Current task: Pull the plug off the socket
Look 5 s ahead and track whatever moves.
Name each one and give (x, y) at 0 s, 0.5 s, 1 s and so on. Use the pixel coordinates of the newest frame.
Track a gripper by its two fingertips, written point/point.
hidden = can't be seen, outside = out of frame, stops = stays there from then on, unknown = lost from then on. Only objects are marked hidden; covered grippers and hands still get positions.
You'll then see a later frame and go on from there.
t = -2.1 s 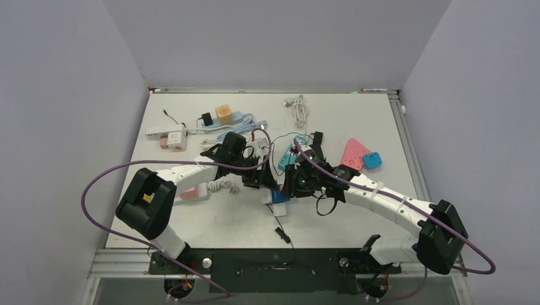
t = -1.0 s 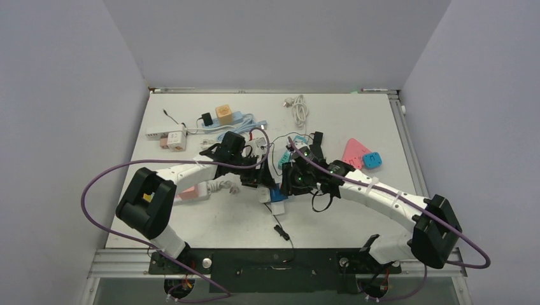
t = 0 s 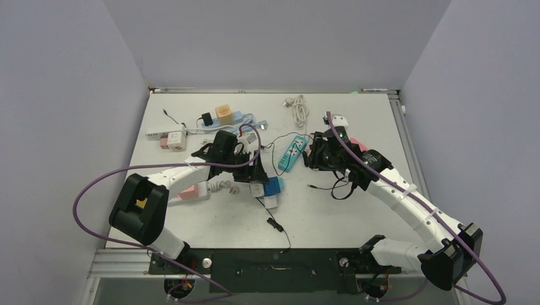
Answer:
blue cube socket: (272, 187) (272, 187) (271, 186) (271, 185) (271, 185) (270, 184) (269, 179) (270, 175) (271, 171) stops
small white charger plug: (271, 201) (271, 201) (270, 200) (270, 200) (270, 200) (269, 198) (269, 194) (271, 190) (273, 187) stops
small teal plug: (281, 183) (281, 183) (280, 182) (280, 181) (280, 181) (280, 179) (279, 174) (283, 168) (287, 163) (284, 161) (281, 159)
white square adapter: (256, 190) (256, 190) (256, 188) (256, 188) (256, 188) (256, 186) (255, 182) (256, 179) (257, 176) (255, 175) (253, 174)
robot's left gripper: (259, 182)/(269, 182) (258, 182)/(269, 182) (258, 180)/(268, 180) (258, 180)/(268, 180) (258, 180)/(268, 180) (257, 177)/(267, 178) (255, 173)/(265, 174) (259, 167)/(265, 168) (259, 165)/(265, 167) (258, 164)/(264, 165) (255, 164)/(262, 165)
robot's right gripper: (309, 160)/(315, 160) (328, 149)/(334, 150) (325, 154)/(330, 154) (322, 149)/(328, 150) (317, 147)/(329, 149) (316, 145)/(331, 147) (307, 139)/(327, 138) (288, 173)/(304, 167) (275, 188)/(289, 179) (257, 198)/(277, 186) (258, 192)/(280, 181)

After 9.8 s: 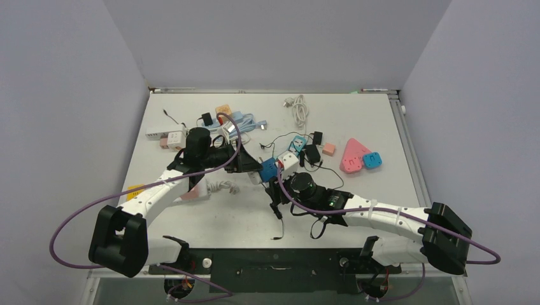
blue cube socket: (269, 170) (269, 171) (269, 169) (278, 169) (282, 173) (275, 178) (270, 180) (268, 180) stops
white square adapter: (255, 176) (255, 176) (254, 174) (263, 172) (267, 177) (260, 185) (254, 190) (252, 191) stops
robot's left gripper: (255, 167)/(262, 167) (255, 167)/(262, 167) (254, 166)/(262, 165) (255, 163)/(255, 163) (255, 166)/(264, 166) (263, 174)/(272, 175) (262, 175)/(272, 174) (266, 174)/(271, 174) stops
robot's right gripper: (266, 189)/(274, 183) (266, 189)/(274, 184) (265, 188)/(274, 185) (279, 186)/(289, 185) (282, 191)/(291, 187) (275, 197)/(283, 191) (271, 197)/(279, 190) stops

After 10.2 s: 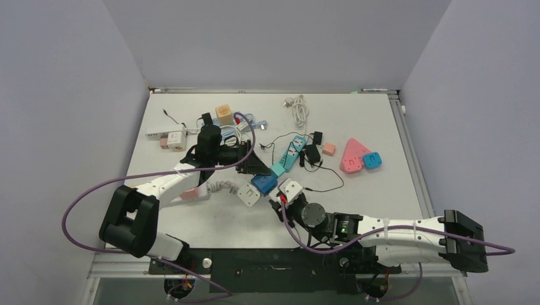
small white charger plug: (274, 195) (274, 195) (272, 194) (269, 191) (266, 191) (263, 195) (275, 186) hidden hidden hidden hidden
white square adapter: (249, 195) (248, 194) (247, 192) (246, 189) (241, 186) (244, 189) (249, 198) stops
robot's left gripper: (269, 173)/(272, 173) (268, 173)/(272, 173) (266, 171)/(270, 171) (264, 169)/(269, 168) (261, 169)/(267, 168) (259, 167)/(265, 166) (257, 162)/(257, 162) (249, 162)/(255, 162) (242, 168)/(261, 175) (245, 176)/(264, 185) (248, 182)/(267, 193)
robot's right gripper: (270, 199)/(278, 191) (270, 200)/(277, 193) (267, 197)/(276, 191) (264, 195)/(274, 191) (262, 198)/(270, 192) (255, 203)/(263, 195) (269, 192)/(278, 185) (311, 162)/(321, 162) (314, 171)/(323, 171) (305, 173)/(315, 173) (301, 170)/(320, 169)

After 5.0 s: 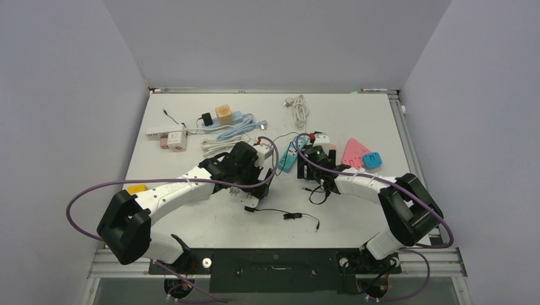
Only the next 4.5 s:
blue cube socket: (256, 190) (256, 190) (256, 188) (259, 177) (263, 169) (264, 174) (264, 178) stops
small teal plug: hidden hidden hidden hidden (281, 162) (283, 166) (284, 170) stops
white square adapter: (251, 199) (251, 199) (249, 196) (247, 188) (246, 182) (246, 186) (246, 190) stops
black plug with thin cable: (250, 208) (250, 208) (250, 206) (259, 196) (267, 189) (267, 195) (267, 199) stops
robot's left gripper: (248, 182)/(267, 193) (248, 182)/(265, 191) (251, 181)/(263, 188) (252, 157)/(258, 161) (259, 162)/(259, 170) (261, 166)/(260, 175) (264, 170)/(262, 179) stops
robot's right gripper: (301, 170)/(321, 169) (307, 164)/(328, 165) (311, 163)/(335, 163) (299, 168)/(313, 164) (286, 174)/(292, 168) (281, 172)/(287, 165) (279, 174)/(282, 165) (279, 177)/(280, 168) (280, 175)/(280, 170) (280, 177)/(281, 172)

